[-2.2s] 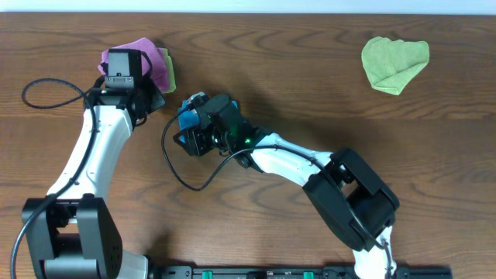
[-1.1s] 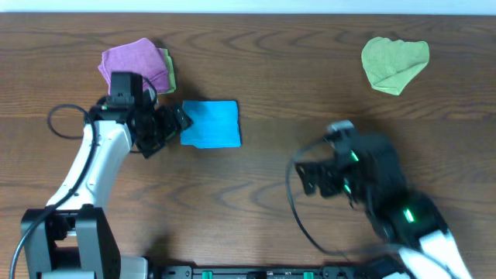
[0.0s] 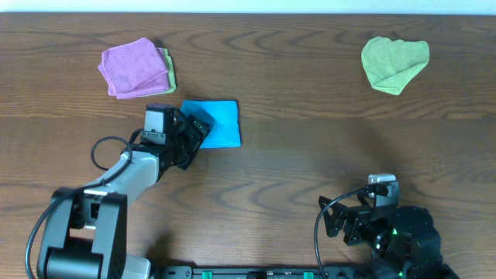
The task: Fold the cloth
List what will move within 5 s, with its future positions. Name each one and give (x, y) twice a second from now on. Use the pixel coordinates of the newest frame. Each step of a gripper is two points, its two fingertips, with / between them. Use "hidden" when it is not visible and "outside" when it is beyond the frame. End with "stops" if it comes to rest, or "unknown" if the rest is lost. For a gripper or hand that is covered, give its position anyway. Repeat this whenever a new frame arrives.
blue cloth: (210, 124) (210, 99) (210, 67) (174, 27) (151, 31) (145, 41) (141, 50) (139, 53) (139, 53) (139, 53) (142, 57)
robot's left gripper: (196, 150)/(210, 126) (205, 124)/(206, 123) (205, 64)/(205, 63) (163, 25)/(163, 24) (144, 29)/(144, 28) (141, 41)/(141, 40) (132, 61)/(133, 59) (127, 71)/(135, 61) (103, 68)/(120, 49) (120, 30)/(120, 30) (134, 46)/(135, 45)

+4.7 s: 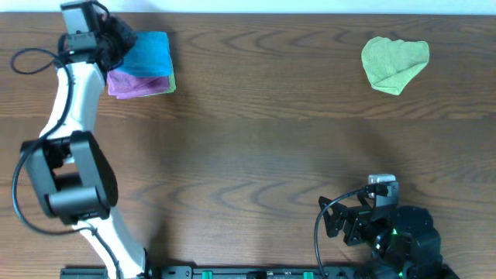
robot's left gripper: (130, 33)/(130, 33) (138, 56)/(138, 56) (138, 52)/(139, 51) (124, 26)/(132, 19) (103, 37)/(134, 16) (107, 63)/(140, 43) (80, 54)/(122, 38) (89, 93)/(131, 79) (104, 156)/(145, 145) (115, 186)/(155, 179) (120, 196)/(159, 191)

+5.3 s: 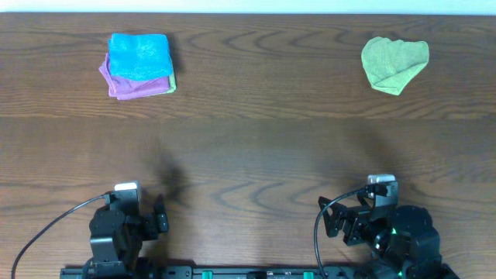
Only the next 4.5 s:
robot's right gripper: (320, 199)/(356, 194) (320, 199)/(356, 194) (320, 199)/(356, 194) (320, 199)/(356, 194) (329, 190)/(367, 188) (349, 192)/(390, 191) (347, 195)/(387, 195) stops

